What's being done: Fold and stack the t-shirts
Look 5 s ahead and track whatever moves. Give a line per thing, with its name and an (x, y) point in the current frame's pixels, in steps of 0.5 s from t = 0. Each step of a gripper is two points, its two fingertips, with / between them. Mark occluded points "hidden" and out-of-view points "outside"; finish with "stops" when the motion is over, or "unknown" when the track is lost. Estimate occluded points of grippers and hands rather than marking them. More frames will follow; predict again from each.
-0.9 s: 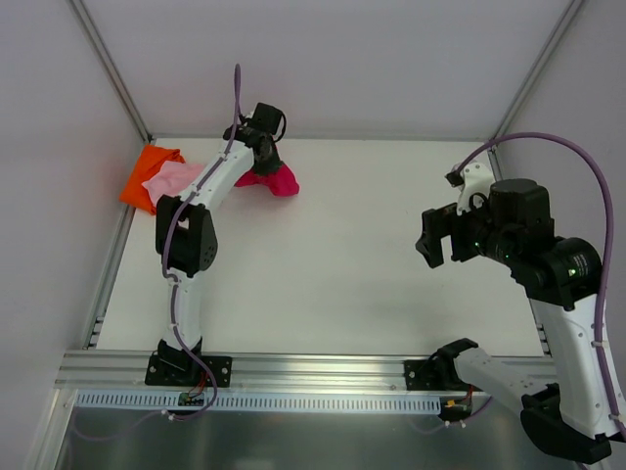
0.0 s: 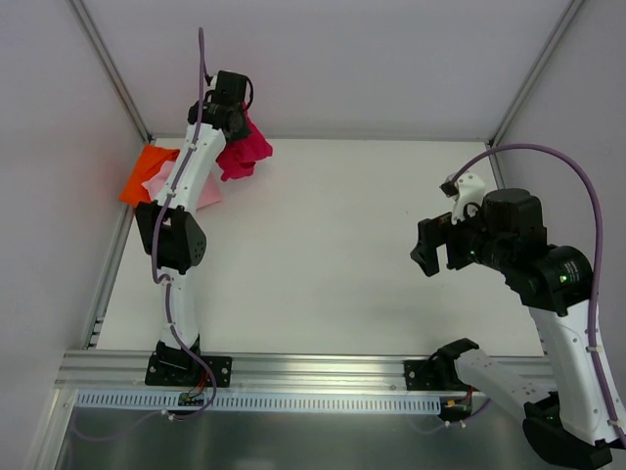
crimson red t-shirt: (240, 146) (184, 120) (137, 118) (143, 151) (169, 178) (180, 189) (179, 187) (179, 187) (179, 187) (179, 192) (180, 197)
light pink t-shirt: (183, 189) (183, 189) (183, 189) (183, 189) (194, 192) (200, 194) stops
robot's left gripper: (235, 137)/(237, 136) (191, 114)/(193, 113) (145, 122)/(147, 121) (148, 150)/(149, 149) (181, 178)/(183, 176) (197, 189)/(206, 178) (186, 159)/(207, 131) (179, 129)/(203, 106) (186, 135)/(208, 114) (184, 186)/(203, 164) (200, 211)/(216, 189)
robot's right gripper: (413, 253)/(448, 237) (406, 259)/(440, 243) (406, 266)/(439, 251) (409, 274)/(443, 260) (414, 273)/(448, 259) (420, 269)/(456, 255) (416, 278)/(451, 264) (409, 277)/(443, 264) (414, 285)/(448, 272) (419, 274)/(454, 259) (425, 278)/(462, 262)

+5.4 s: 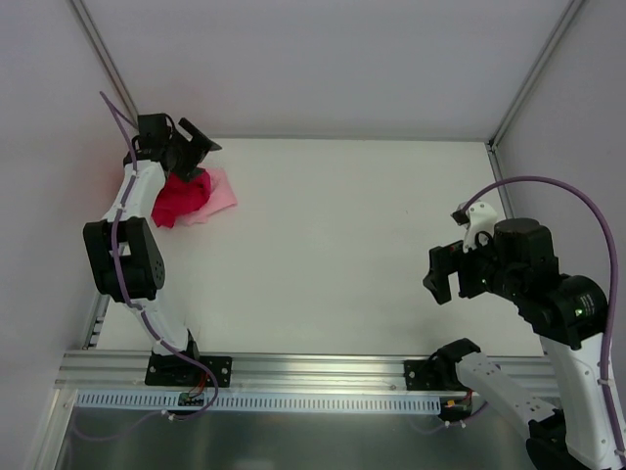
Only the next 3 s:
robot's left gripper: (204, 170)/(219, 147) (185, 143)/(200, 121) (191, 196)/(203, 172) (195, 172)/(210, 146) (209, 170)/(234, 162) (230, 217)/(255, 215) (222, 226)/(249, 223)
robot's right gripper: (425, 280)/(462, 264) (423, 278)/(460, 263) (429, 272)/(467, 258) (432, 260)/(472, 248) (392, 228)/(427, 220) (378, 199)/(412, 192) (382, 184)/(418, 177)

